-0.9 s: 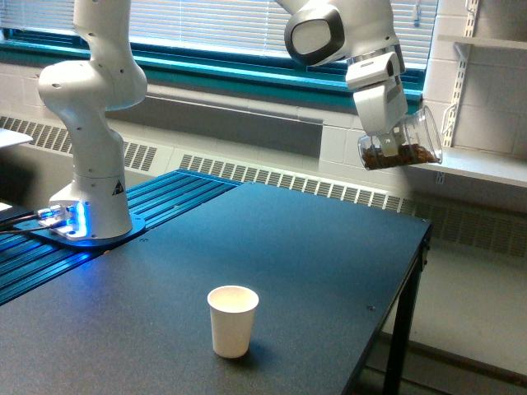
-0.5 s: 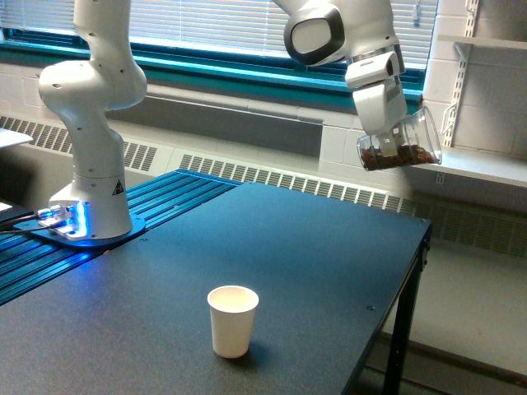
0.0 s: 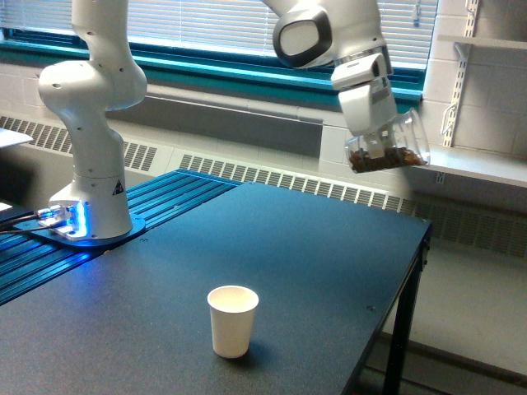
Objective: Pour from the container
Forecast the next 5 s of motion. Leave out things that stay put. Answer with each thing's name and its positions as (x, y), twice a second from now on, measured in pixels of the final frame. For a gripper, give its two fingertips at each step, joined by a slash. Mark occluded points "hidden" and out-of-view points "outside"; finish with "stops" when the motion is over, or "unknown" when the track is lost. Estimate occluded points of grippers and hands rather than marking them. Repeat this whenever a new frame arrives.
clear plastic cup: (390, 145) (357, 155) (317, 172) (275, 195) (249, 213) (233, 224) (221, 234) (214, 241) (211, 246) (211, 250) (211, 253)
brown almonds: (385, 160) (352, 171) (311, 187) (267, 209) (242, 224) (227, 234) (215, 243) (209, 251) (207, 255) (208, 258) (209, 264)
gripper: (384, 152)/(385, 151) (358, 159)/(359, 158) (313, 177)/(316, 177) (272, 197)/(275, 197) (238, 214)/(241, 214) (222, 225)/(225, 224) (214, 234)/(218, 233) (202, 242)/(206, 241) (204, 243)/(207, 242) (202, 247)/(206, 246) (202, 250)/(206, 249)

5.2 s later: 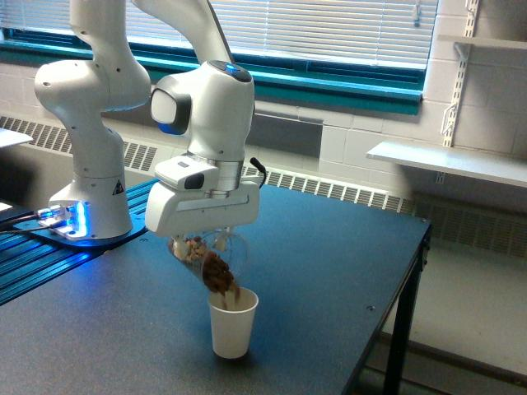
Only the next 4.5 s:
brown almonds: (209, 267) (212, 270) (214, 274) (216, 281) (218, 289) (221, 296) (224, 305) (227, 314) (230, 321) (233, 327)

